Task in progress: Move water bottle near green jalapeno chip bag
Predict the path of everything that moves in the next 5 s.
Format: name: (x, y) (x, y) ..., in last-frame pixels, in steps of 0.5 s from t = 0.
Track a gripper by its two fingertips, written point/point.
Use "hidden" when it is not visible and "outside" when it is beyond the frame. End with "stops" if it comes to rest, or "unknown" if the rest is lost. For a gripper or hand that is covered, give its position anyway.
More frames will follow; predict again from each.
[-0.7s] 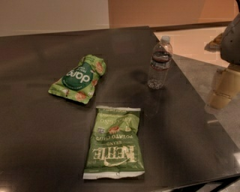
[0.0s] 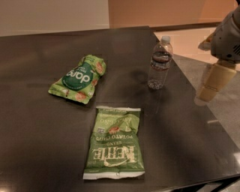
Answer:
clear plastic water bottle: (160, 64) (160, 64) (160, 64) (160, 64) (160, 64) (159, 64) (155, 66) (152, 73) (150, 81) (147, 86) (146, 88)
robot gripper: (200, 102)/(201, 47) (187, 92)/(193, 44) (174, 83)/(185, 42) (166, 78)/(177, 43) (159, 73)/(169, 44) (155, 68)/(161, 55) (153, 68)/(158, 57) (150, 77)/(156, 63) (148, 85)/(153, 69) (145, 92)/(151, 74) (144, 94)/(151, 74)

